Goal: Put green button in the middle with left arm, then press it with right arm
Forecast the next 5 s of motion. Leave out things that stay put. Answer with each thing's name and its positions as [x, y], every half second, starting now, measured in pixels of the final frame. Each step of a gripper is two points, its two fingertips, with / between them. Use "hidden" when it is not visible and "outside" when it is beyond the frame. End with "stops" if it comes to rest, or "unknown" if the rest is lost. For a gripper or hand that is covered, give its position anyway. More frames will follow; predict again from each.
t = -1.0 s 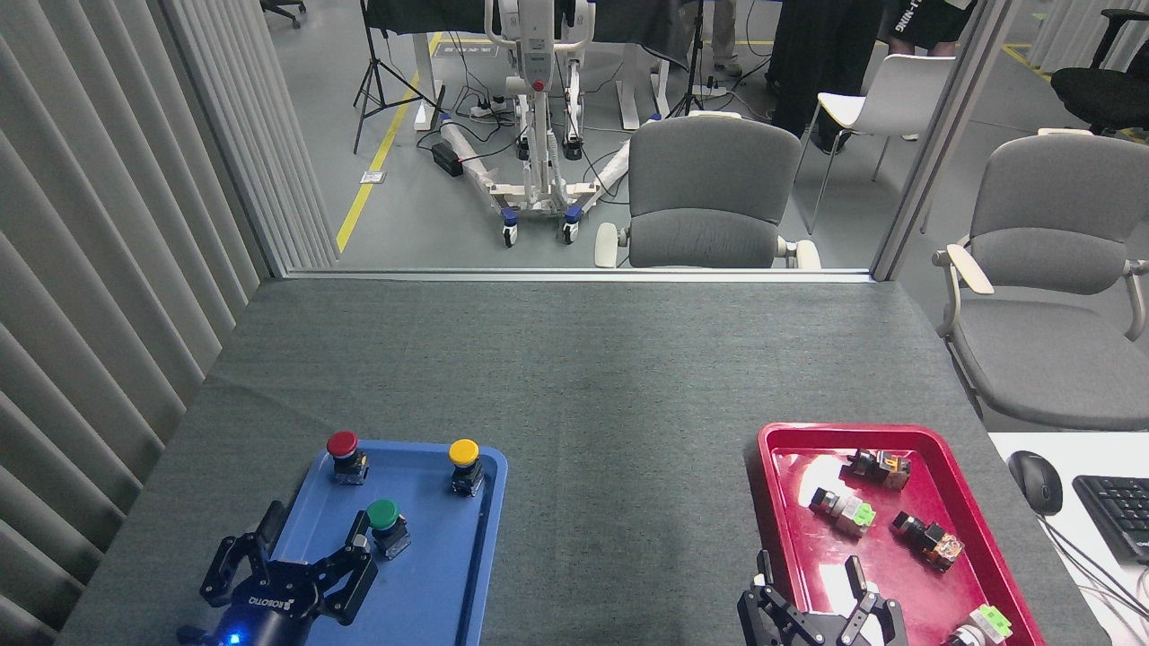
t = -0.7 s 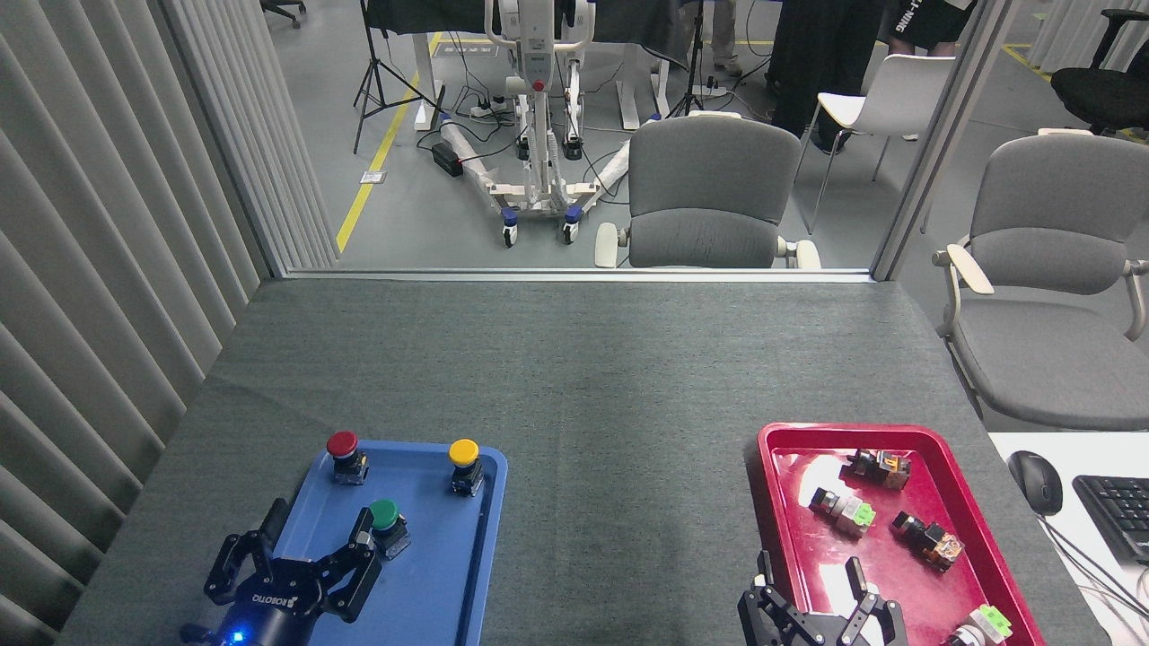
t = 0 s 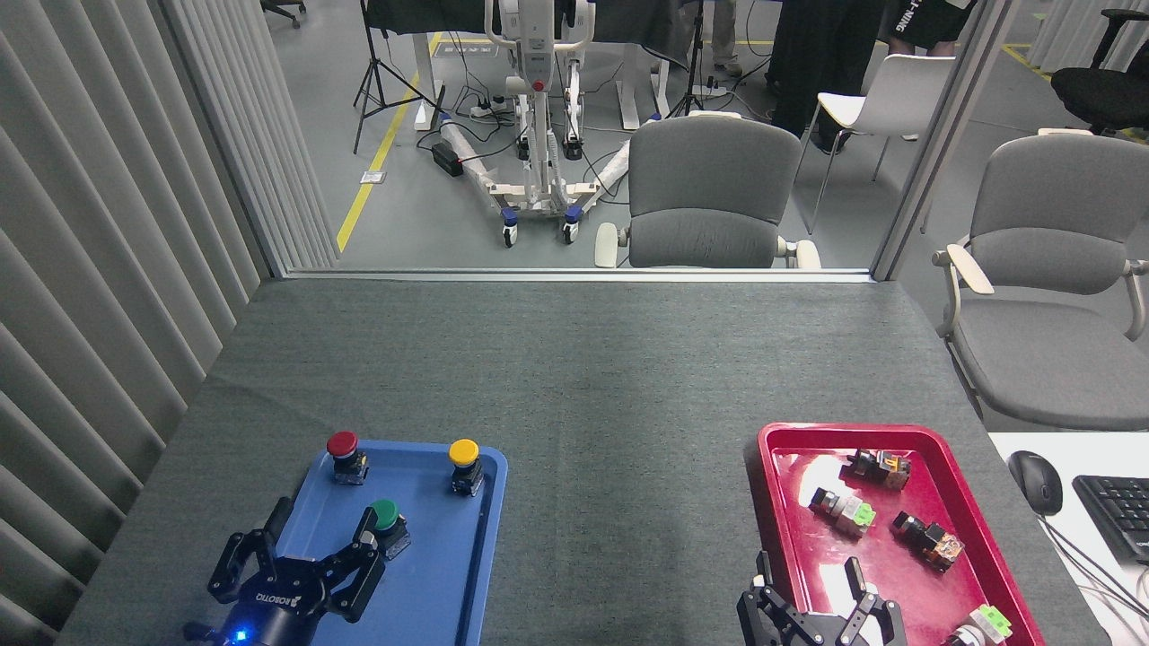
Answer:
green push button: [386, 528] [386, 528] [386, 528] [386, 528] [386, 528] [386, 528] [422, 512] [522, 502] [648, 567] [648, 576] [648, 576]
robot's left gripper: [290, 495]/[368, 504] [291, 509]/[368, 516] [295, 520]/[371, 526] [314, 544]/[384, 545] [348, 526]/[417, 533] [373, 515]/[404, 518] [407, 513]/[407, 513] [558, 499]/[558, 499] [647, 563]/[654, 569] [616, 535]/[677, 582] [375, 527]/[453, 541]
robot's right gripper: [845, 557]/[764, 553] [846, 556]/[764, 552] [847, 555]/[765, 552] [844, 556]/[762, 552] [840, 555]/[759, 550] [840, 554]/[759, 549] [841, 556]/[760, 551] [838, 554]/[757, 549] [836, 553]/[755, 548] [828, 554]/[750, 549] [771, 537]/[747, 538]

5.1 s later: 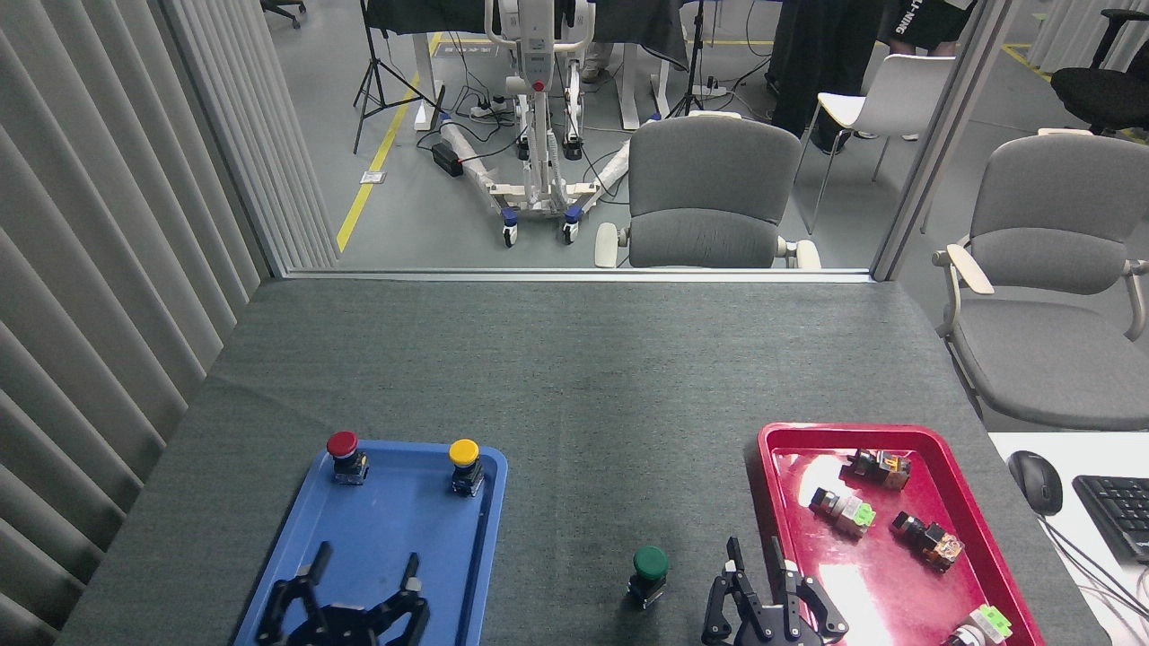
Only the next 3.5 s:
robot's left gripper: [323, 538]/[404, 546] [249, 558]/[335, 558] [246, 559]/[333, 558] [256, 550]/[341, 551] [257, 548]/[342, 549] [263, 540]/[346, 539] [276, 527]/[358, 527] [317, 511]/[395, 512]
robot's right gripper: [759, 536]/[738, 536] [683, 529]/[676, 530] [665, 544]/[665, 544] [665, 551]/[657, 552] [722, 522]/[654, 529] [807, 544]/[728, 543] stops

